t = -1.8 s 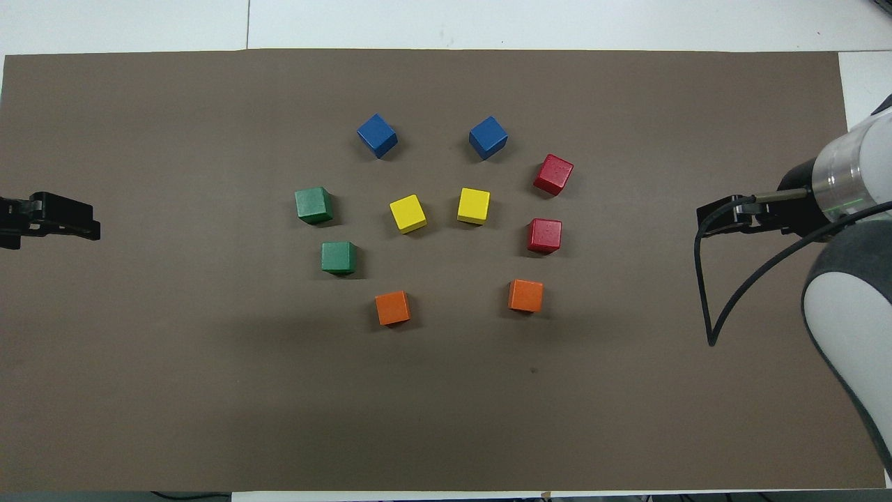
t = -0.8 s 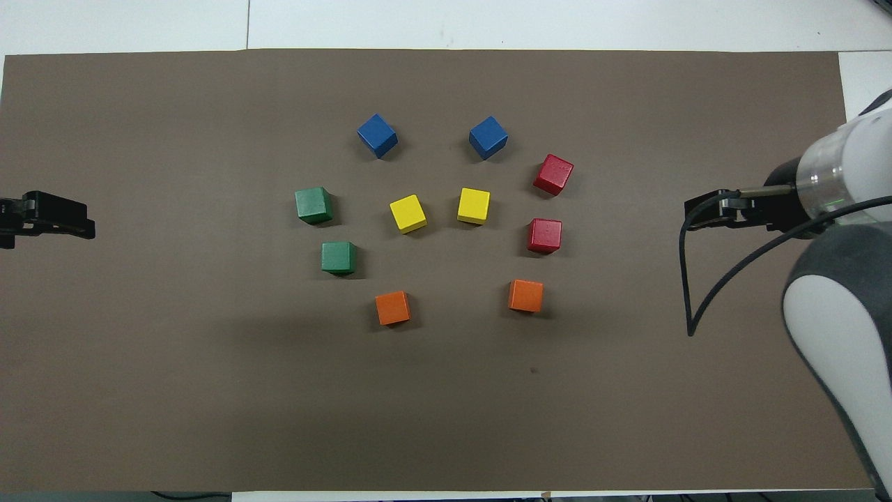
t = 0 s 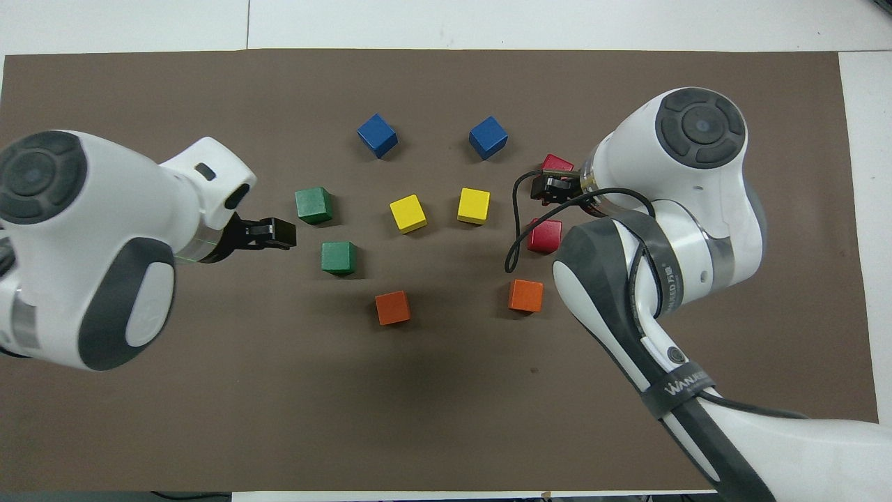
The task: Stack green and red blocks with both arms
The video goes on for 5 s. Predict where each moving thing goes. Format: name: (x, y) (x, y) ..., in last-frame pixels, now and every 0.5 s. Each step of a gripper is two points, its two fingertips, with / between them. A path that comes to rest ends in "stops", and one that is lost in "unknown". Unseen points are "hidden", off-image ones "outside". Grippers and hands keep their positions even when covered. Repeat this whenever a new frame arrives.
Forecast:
green block: (337, 258) (337, 258) (337, 258) (337, 258) (337, 258) (337, 258) (313, 253) (188, 241) (95, 272) (105, 282) (118, 288)
red block: (545, 236) (545, 236) (545, 236) (545, 236) (545, 236) (545, 236) (545, 236) (573, 227) (690, 196) (691, 208) (684, 217)
robot's left gripper: (299, 242)/(240, 246) (344, 254)/(292, 253) (354, 254)/(304, 253) (363, 254)/(315, 254) (368, 266)/(320, 265) (359, 270)/(331, 269) (337, 261)/(308, 261) (205, 260)/(171, 259) (115, 292)/(85, 290) (129, 302)/(100, 300) (137, 303)/(109, 302)
robot's right gripper: (598, 207)/(543, 195) (567, 214)/(518, 199) (560, 228)/(513, 214) (562, 228)/(514, 216) (567, 227)/(519, 214) (571, 228)/(523, 217) (566, 238)/(523, 228) (573, 233)/(543, 229) (711, 192)/(679, 195) (707, 209)/(677, 212) (700, 216)/(671, 220)

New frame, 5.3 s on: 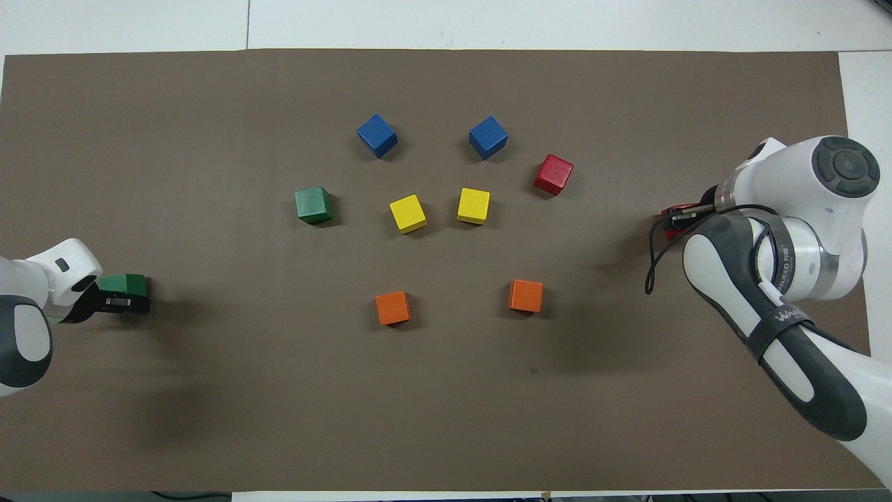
green block: (314, 205) (314, 205) (314, 205) (314, 205) (314, 205) (314, 205) (314, 205) (314, 205) (314, 205) (311, 206) (253, 217)
robot's left gripper: (143, 303)/(115, 302) (146, 304)/(118, 304) (144, 300)/(97, 299) (139, 232)/(82, 230) (267, 206)/(211, 210) (318, 201)/(267, 206) (331, 201)/(282, 205) (334, 198)/(286, 201) (336, 200)/(289, 203) (326, 205)/(298, 206) (292, 201)/(263, 203)
robot's right gripper: (698, 220)/(670, 224) (696, 220)/(668, 223) (697, 221)/(669, 224) (712, 219)/(664, 224) (751, 192)/(694, 198) (666, 164)/(605, 159) (602, 151)/(548, 138) (586, 149)/(536, 131) (578, 152)/(530, 135) (577, 162)/(531, 146) (576, 175)/(531, 160)

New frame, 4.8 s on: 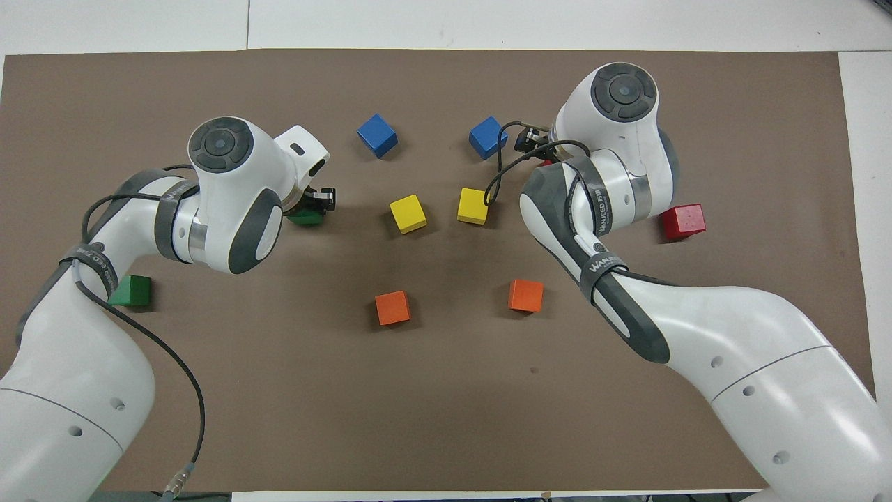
green block: (307, 208) (187, 228) (87, 255) (95, 275) (100, 285) stops
red block: (553, 174) hidden hidden (689, 191) (710, 199) (709, 205) (704, 209) (699, 214) stops
robot's left gripper: (320, 206)/(293, 207) (213, 210)/(180, 210) (107, 256)/(75, 253) (119, 279)/(88, 277) (121, 284)/(91, 285) (123, 282)/(93, 283) (126, 284)/(96, 285) (126, 284)/(96, 284) (135, 285)/(86, 286) (115, 273)/(61, 273) (73, 253)/(11, 253)
robot's right gripper: (576, 171)/(531, 155) (567, 176)/(540, 166) (604, 167)/(572, 164) (697, 179)/(663, 184) (723, 189)/(692, 193) (725, 198)/(693, 203) (715, 205)/(685, 209) (712, 211)/(682, 215) (712, 212)/(682, 216) (712, 212)/(682, 217) (725, 210)/(675, 217)

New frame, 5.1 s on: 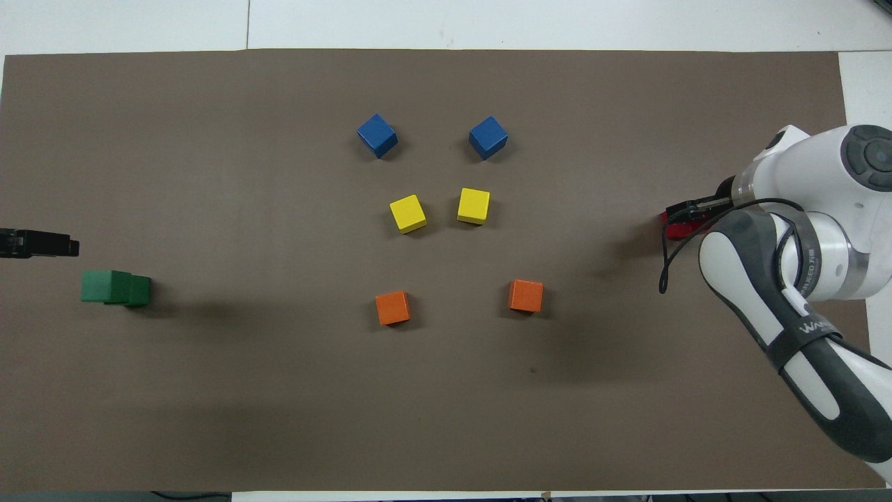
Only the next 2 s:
robot's left gripper: (70, 249)/(8, 249) (79, 224)/(10, 237) (61, 242)/outside (76, 243)/outside (76, 236)/outside
robot's right gripper: (726, 209)/(674, 217) (739, 202)/(685, 210) (803, 219)/(735, 230) (835, 255)/(761, 266) (828, 232)/(756, 244)

